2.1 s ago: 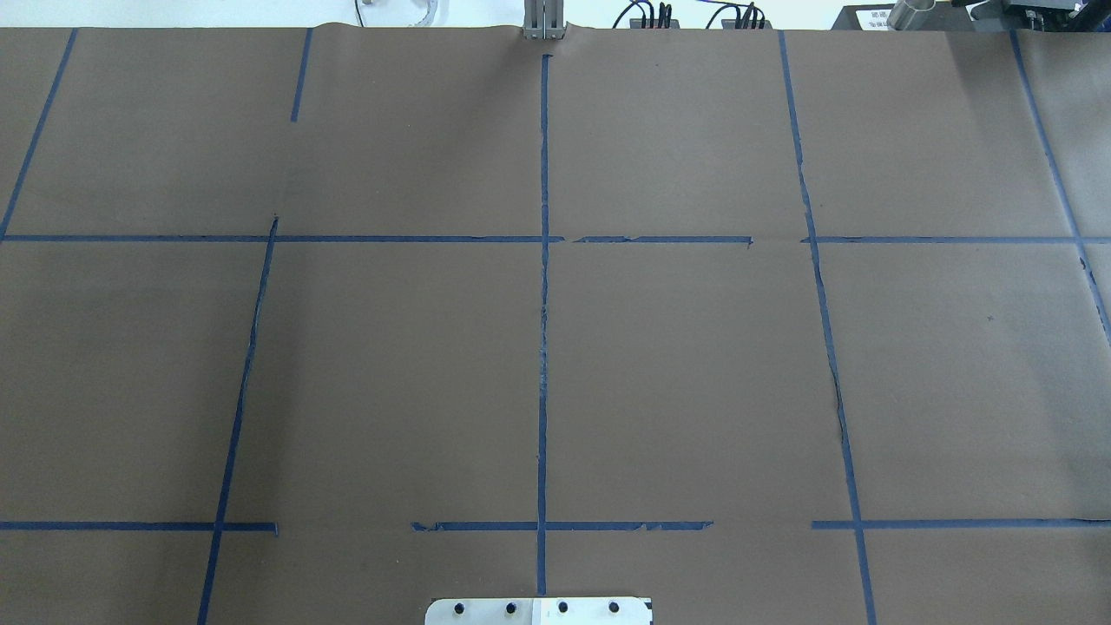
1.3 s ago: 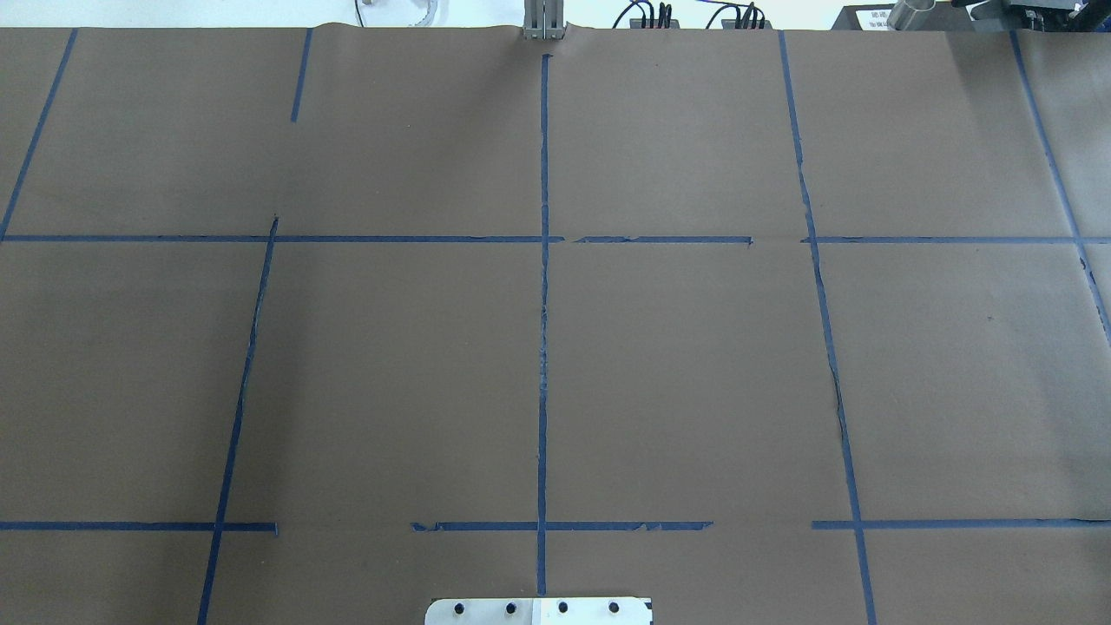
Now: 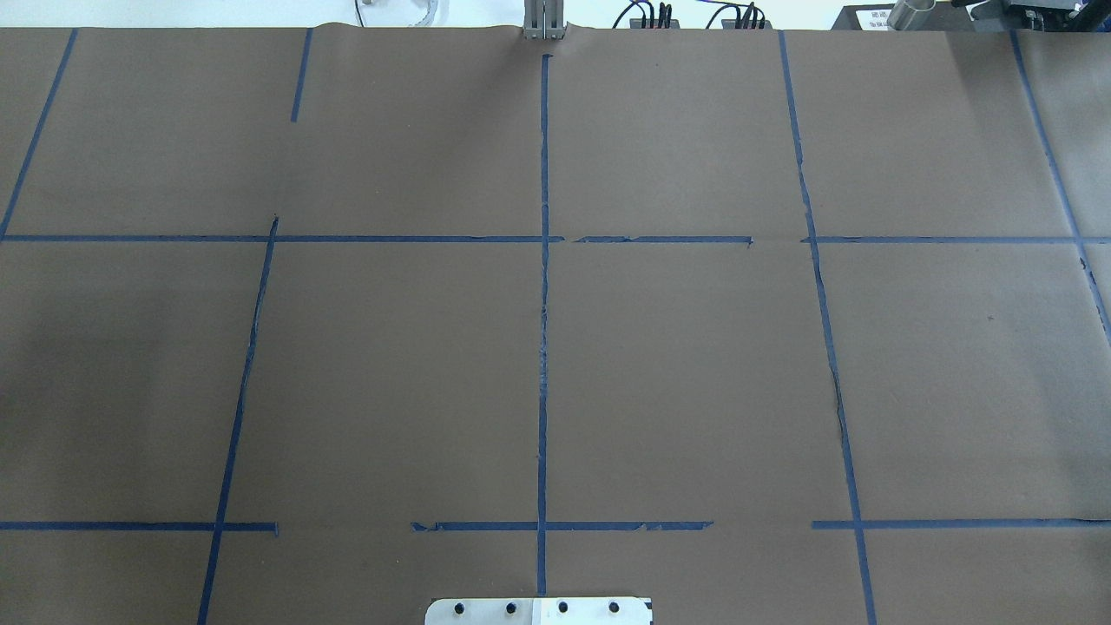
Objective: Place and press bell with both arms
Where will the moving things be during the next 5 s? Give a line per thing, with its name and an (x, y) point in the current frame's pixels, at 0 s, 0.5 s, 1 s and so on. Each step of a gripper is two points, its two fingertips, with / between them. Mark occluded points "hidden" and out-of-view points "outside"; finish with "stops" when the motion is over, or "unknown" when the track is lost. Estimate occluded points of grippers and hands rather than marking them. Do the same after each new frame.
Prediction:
light blue bell: hidden hidden hidden hidden hidden hidden hidden hidden hidden (101, 358) (278, 305)
robot's left gripper: outside outside outside outside outside outside outside outside outside/(3, 430) (81, 363)/(121, 362) (267, 307)/(311, 299)

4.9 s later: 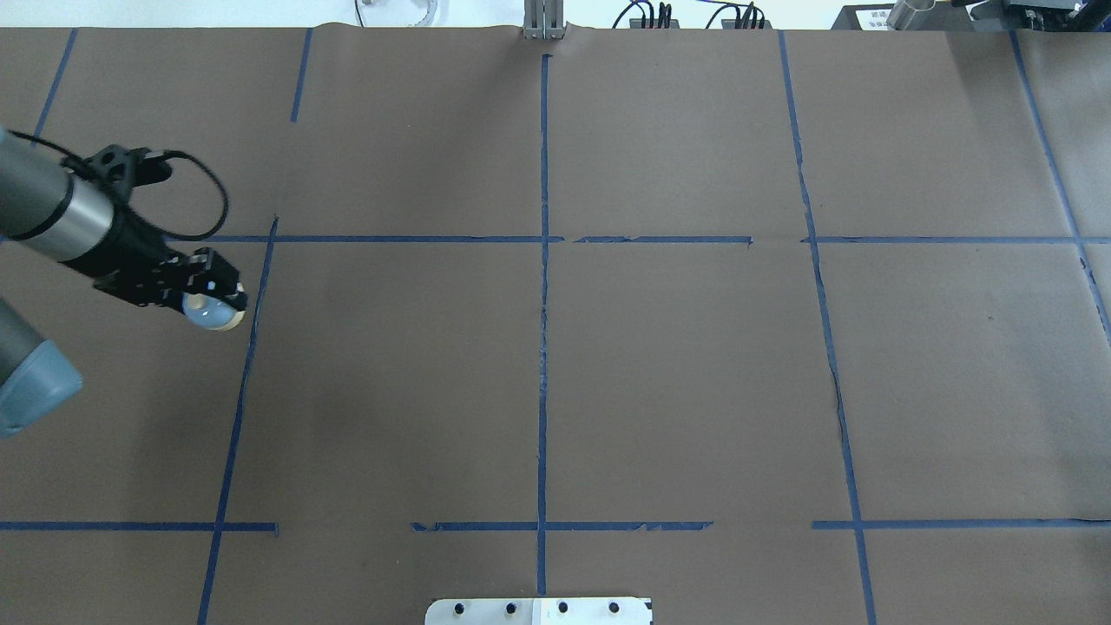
light blue bell: (214, 306) (397, 284) (526, 238) (541, 217) (535, 231) stops
robot's left gripper: (207, 313)/(250, 307) (395, 305)/(442, 291) (507, 249)/(550, 234) (526, 223)/(565, 208) (519, 225)/(575, 205) (505, 211)/(565, 192) (365, 208)/(436, 205) (88, 247)/(164, 262) outside outside outside
robot's right gripper: outside outside outside outside outside outside outside (1065, 275)/outside (897, 256)/(953, 239) (729, 253)/(794, 243) (623, 245)/(665, 241)

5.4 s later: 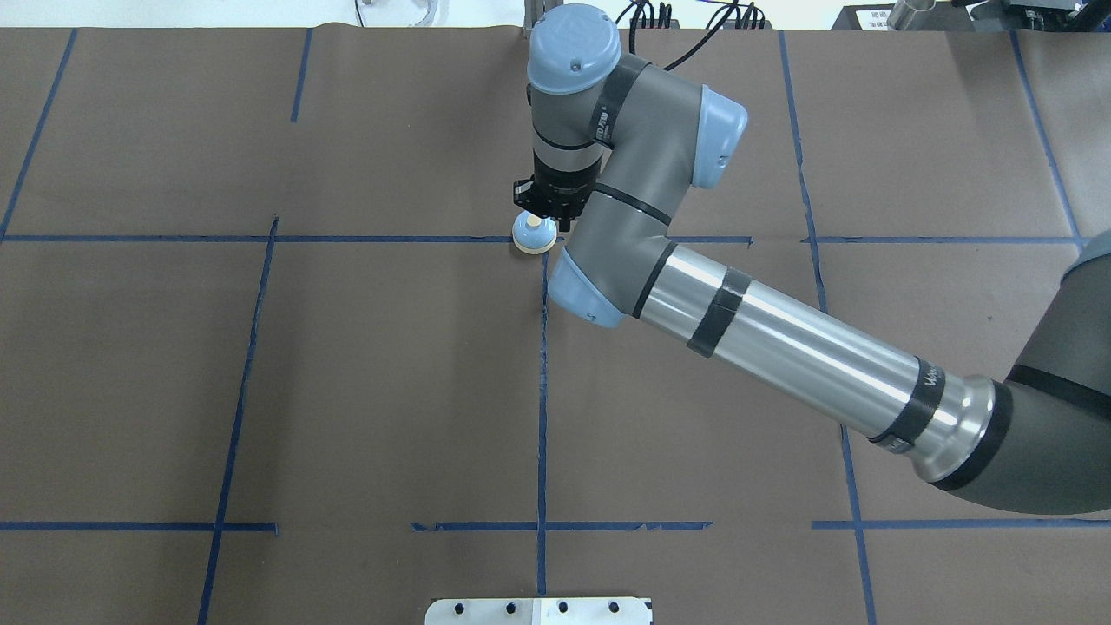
robot's right gripper: (561, 225)/(561, 225) (537, 215)/(537, 215) (527, 214)/(527, 214) (530, 220)/(530, 220) (532, 226)/(532, 226) (523, 212)/(523, 212) (534, 180)/(541, 181) (612, 161)/(667, 159) (818, 166)/(882, 149) (1053, 204)/outside outside

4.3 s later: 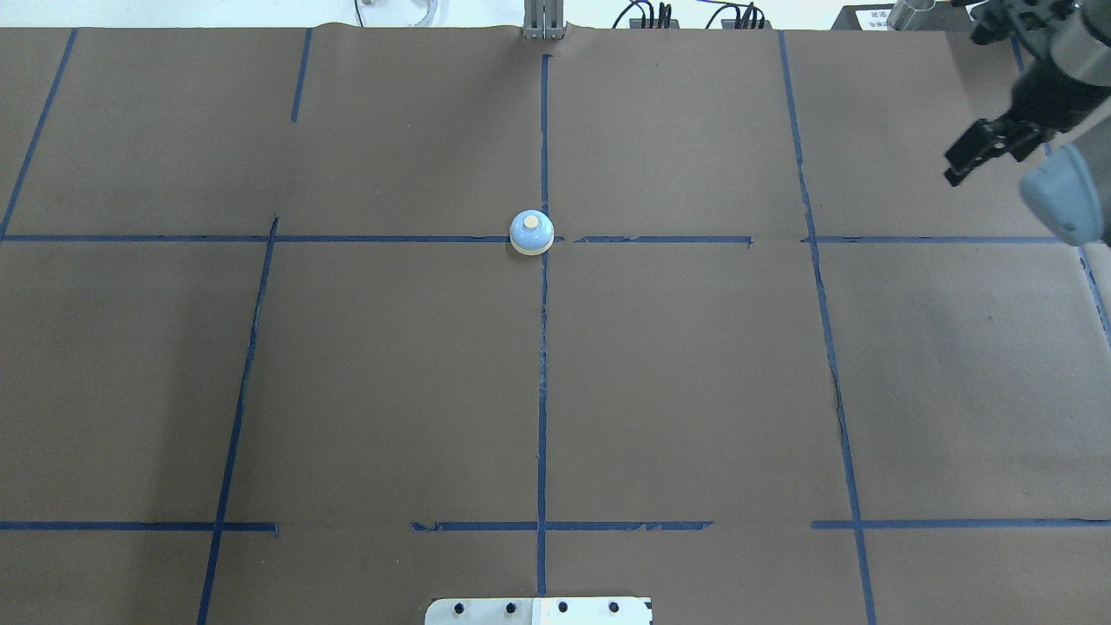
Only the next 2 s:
robot's right gripper: (949, 182)/(1009, 160) outside outside stops

